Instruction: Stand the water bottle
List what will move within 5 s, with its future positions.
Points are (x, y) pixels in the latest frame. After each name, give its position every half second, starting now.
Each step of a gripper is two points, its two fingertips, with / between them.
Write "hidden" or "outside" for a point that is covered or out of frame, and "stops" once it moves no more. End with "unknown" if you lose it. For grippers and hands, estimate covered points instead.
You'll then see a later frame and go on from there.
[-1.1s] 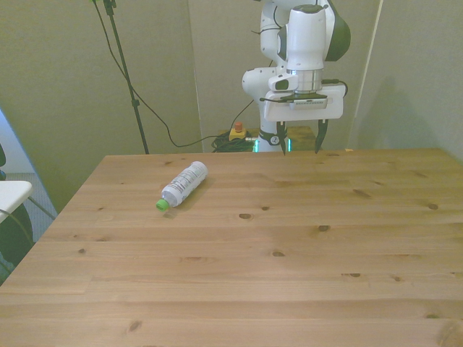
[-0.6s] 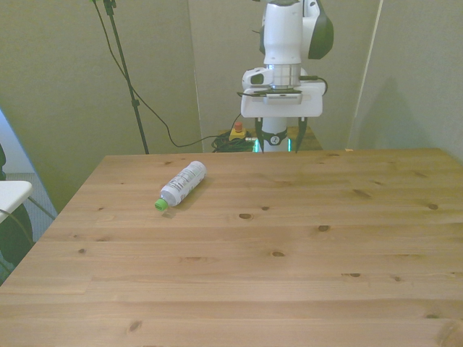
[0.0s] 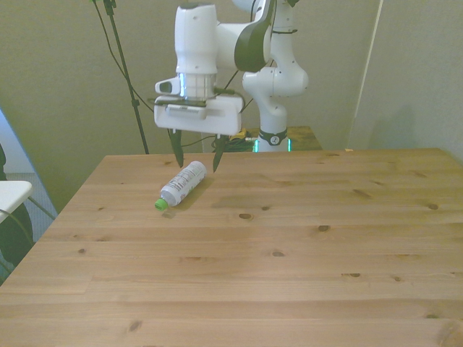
water bottle with green cap: (183, 184) (184, 185) (187, 186) (189, 186) (197, 185) (227, 176) (253, 162) (239, 179) (223, 211) (214, 239) (208, 257)
robot gripper: (181, 167)/(214, 172) (156, 200)/(185, 209) (161, 205)/(185, 212) (167, 209)/(184, 214) (176, 208)/(189, 211) (201, 181)/(217, 184) (226, 148)/(244, 151) (212, 149)/(228, 156) (194, 174)/(208, 185) (182, 204)/(195, 217) (177, 225)/(189, 239)

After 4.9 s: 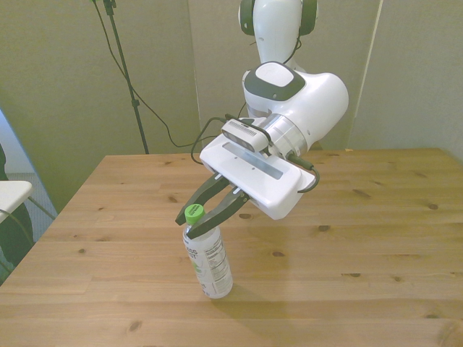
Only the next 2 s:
water bottle with green cap: (208, 256) (206, 263) (207, 267) stops
robot gripper: (177, 223)/(189, 237) (177, 231)/(188, 246) (177, 233)/(188, 250) (187, 218)/(209, 243) (230, 176)/(264, 194)

